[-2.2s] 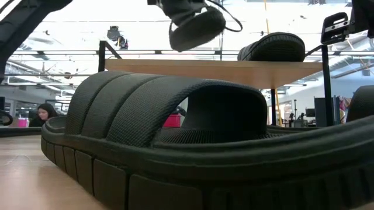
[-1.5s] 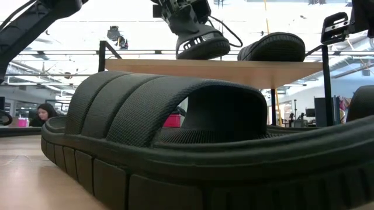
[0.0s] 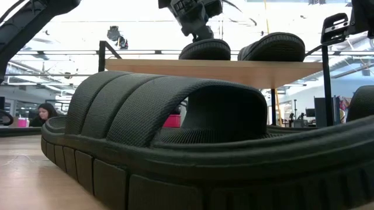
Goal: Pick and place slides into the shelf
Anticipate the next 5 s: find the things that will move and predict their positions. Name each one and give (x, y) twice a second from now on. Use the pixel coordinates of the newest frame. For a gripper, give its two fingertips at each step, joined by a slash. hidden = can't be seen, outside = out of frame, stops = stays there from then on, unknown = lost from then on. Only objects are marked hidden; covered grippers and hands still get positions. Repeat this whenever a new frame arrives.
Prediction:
black slide sandal: (205, 51) (205, 51) (205, 51) (206, 51) (207, 51) (211, 51) stops
robot's left gripper: (216, 52)/(209, 38) (191, 21)/(185, 12) (170, 58)/(170, 58) (175, 58)/(175, 58) (178, 53)/(178, 53) (185, 49)/(185, 49) outside outside outside (130, 27)/(130, 27) (129, 34)/(128, 33)
robot's right gripper: outside outside outside outside outside outside outside (354, 3)/(354, 3) outside outside (273, 26)/(273, 26)

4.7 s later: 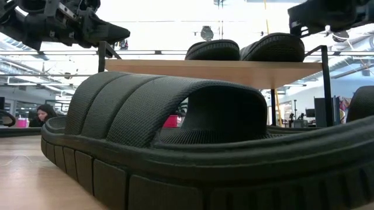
robot's left gripper: (129, 33)/(128, 32) (129, 34)/(128, 33) (126, 31)/(125, 30) (125, 35)/(124, 34) (122, 31)/(121, 30) (81, 13)/(78, 12) outside outside outside outside outside
robot's right gripper: (286, 14)/(286, 14) (268, 35)/(268, 35) (283, 9)/(283, 9) (309, 10)/(309, 10) (281, 37)/(281, 37) outside outside outside outside outside outside

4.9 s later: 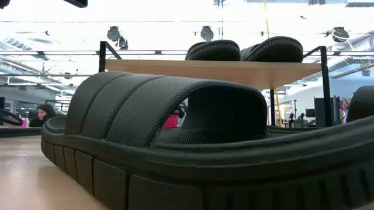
black slide sandal: (367, 121) (367, 122) (353, 125) (335, 123) (324, 97) (312, 92) (300, 109) (298, 117) (299, 123) (299, 128) (299, 128)
robot's right gripper: outside outside outside/(354, 110) (347, 136)/(345, 134) (307, 66)/(307, 65) (286, 83)/(286, 83) (280, 103)/(280, 103) (289, 131)/(287, 127) (287, 125)/(282, 108) (318, 74)/(313, 72) (331, 102)/(331, 102)

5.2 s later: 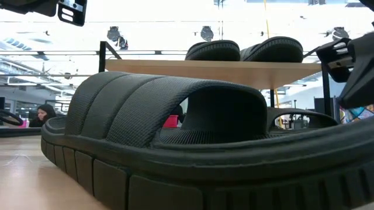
black slide sandal: (299, 128) (299, 128) (295, 128) (289, 128) (286, 128) (286, 128) (286, 128) (286, 128) (286, 128) (281, 128) (279, 128)
robot's right gripper: (339, 110)/(339, 110) (356, 143)/(356, 143) (325, 160)/(325, 160) (306, 155)/(306, 155) (334, 127)/(334, 127) (353, 37)/(353, 37) (364, 46)/(364, 46) (337, 110)/(337, 110) (312, 146)/(312, 146) (300, 150)/(300, 150) (311, 125)/(311, 125)

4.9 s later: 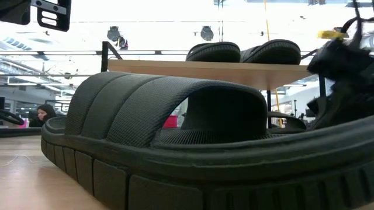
black slide sandal: (213, 53) (213, 53) (213, 53) (211, 55) (210, 55) (210, 55) (210, 55) (210, 56) (206, 56) (204, 57) (203, 57)
black slide sandal: (270, 53) (270, 53) (270, 53) (266, 56) (265, 57) (265, 57) (265, 57) (265, 57) (260, 57) stops
wooden shelf with black metal frame: (213, 92) (213, 92) (213, 92) (210, 93) (209, 93) (209, 93) (209, 93) (209, 93) (206, 94) stops
robot's left gripper: outside (51, 8)/(50, 8) outside outside outside outside (60, 21)/(60, 21) (104, 45)/(104, 45) (109, 55)/(109, 55) (115, 33)/(115, 32) (100, 20)/(100, 20)
robot's right gripper: (303, 145)/(303, 145) (337, 14)/(337, 14) (328, 28)/(328, 28) (315, 53)/(315, 53) (309, 34)/(309, 34) (306, 55)/(306, 55) (306, 62)/(306, 62) (307, 63)/(307, 63) (304, 60)/(304, 60) stops

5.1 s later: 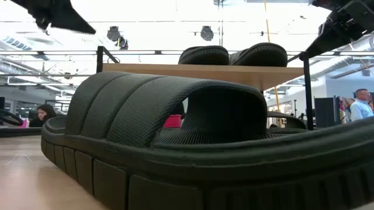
black slide sandal: (203, 57) (204, 57) (208, 57) (212, 52) (213, 51) (213, 50) (213, 50) (213, 50) (211, 49) (207, 48) (206, 47)
black slide sandal: (258, 56) (258, 56) (262, 56) (269, 51) (271, 50) (272, 49) (273, 48) (273, 48) (272, 47) (271, 44) (271, 44)
wooden shelf with black metal frame: (203, 94) (203, 94) (208, 93) (212, 91) (214, 90) (216, 90) (216, 90) (216, 90) (215, 89) stops
robot's left gripper: (96, 33)/(96, 33) (104, 53)/(104, 53) (116, 65)/(116, 65) (115, 59)/(116, 59) (115, 64)/(115, 64) (113, 61)/(113, 61) (109, 65)/(109, 65) (96, 75)/(96, 75) (70, 65)/(70, 65) (52, 95)/(52, 95) (47, 53)/(47, 53)
robot's right gripper: (303, 58)/(303, 58) (302, 58)/(302, 58) (305, 60)/(305, 60) (312, 58)/(312, 58) (319, 56)/(319, 56) (317, 59)/(317, 59) (318, 63)/(318, 63) (319, 64)/(319, 64) (328, 38)/(328, 38) (346, 11)/(346, 11) (353, 9)/(353, 9)

